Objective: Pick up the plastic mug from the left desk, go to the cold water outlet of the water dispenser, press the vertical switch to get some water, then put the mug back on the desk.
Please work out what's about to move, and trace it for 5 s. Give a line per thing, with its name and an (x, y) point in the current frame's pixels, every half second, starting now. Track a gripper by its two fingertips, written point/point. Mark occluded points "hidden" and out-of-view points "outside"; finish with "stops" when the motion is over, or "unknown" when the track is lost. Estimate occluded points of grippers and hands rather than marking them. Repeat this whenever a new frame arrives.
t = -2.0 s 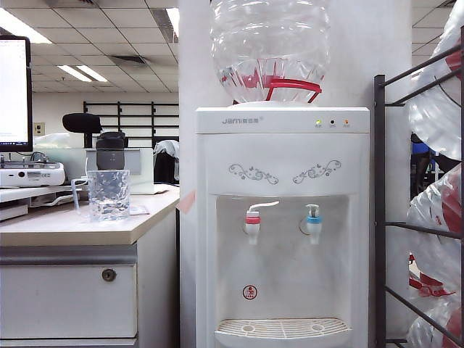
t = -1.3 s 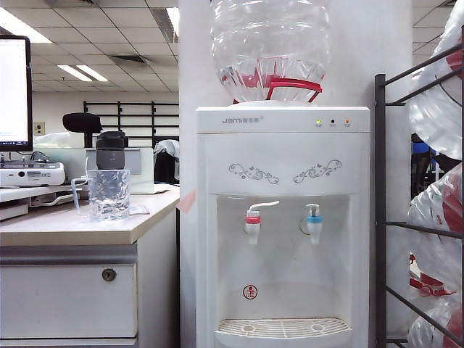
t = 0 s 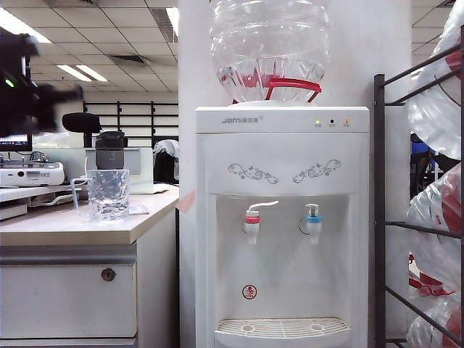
clear plastic mug: (107, 195) (107, 195) (109, 194) (108, 193) (122, 173) (211, 136) (287, 160) (296, 213) (300, 251) (316, 260) (309, 259)
robot's left gripper: (44, 125)/(49, 124) (61, 178)/(87, 176) (66, 192)/(91, 190) (59, 193)/(84, 192) (88, 168)/(89, 168) (119, 133)/(120, 133) (248, 158)/(249, 158) (255, 204)/(256, 204) (258, 239)/(259, 238) (275, 247)/(276, 246) (269, 247)/(271, 247)

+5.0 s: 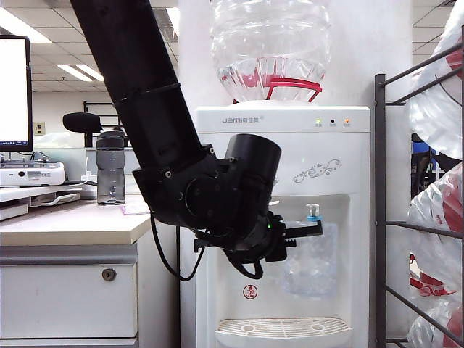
clear plastic mug: (309, 259) (306, 263) (308, 266) (311, 262) (316, 266) (309, 271) (309, 273) (317, 280) (313, 280) (316, 280) (321, 279)
robot's left gripper: (270, 247)/(271, 247) (268, 249)/(269, 249) (269, 255)/(270, 255) (272, 251)/(273, 251) (278, 257)/(279, 257) (271, 263)/(272, 263) (271, 264)/(272, 264) (276, 265)/(278, 265) (276, 267)/(277, 267) (275, 267)/(277, 267) (283, 271)/(284, 271)

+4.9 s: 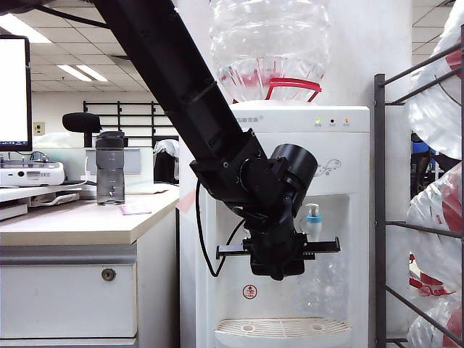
clear plastic mug: (322, 281) (319, 274) (320, 268) (322, 263) (321, 260) stops
robot's left gripper: (284, 268)/(286, 268) (279, 267)/(280, 267) (282, 264)/(283, 264) (281, 261)/(282, 261) (281, 255)/(282, 255) stops
robot's right gripper: outside outside outside outside outside (409, 21)/(409, 21) (392, 103)/(392, 103) (363, 136)/(363, 136) (352, 158)/(352, 158) (322, 159)/(322, 159) (316, 168)/(316, 168)

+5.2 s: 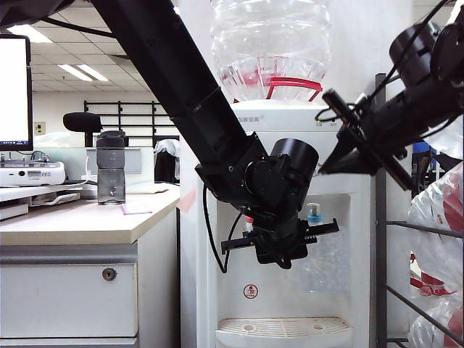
robot's right gripper: (317, 171)/(317, 171) (329, 186)/(329, 186) (328, 176)/(328, 176) (324, 190)/(324, 190) (316, 187)/(316, 187) (307, 182)/(307, 182) (307, 182)/(307, 182) (309, 187)/(309, 187) (310, 197)/(310, 197) (308, 200)/(308, 200) (308, 203)/(308, 203)

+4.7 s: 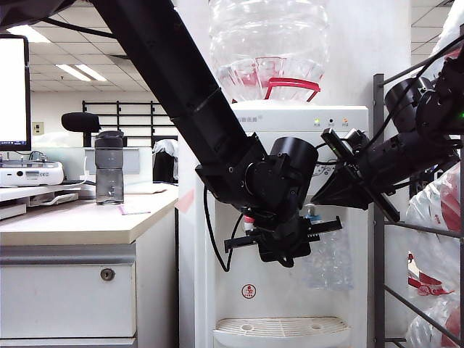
robot's right gripper: (308, 203)/(308, 203) (307, 204)/(307, 204) (305, 202)/(305, 202) (301, 185)/(301, 185) (304, 187)/(304, 187) (303, 190)/(303, 190) (307, 197)/(307, 197) (310, 202)/(310, 202) (306, 206)/(306, 206) stops

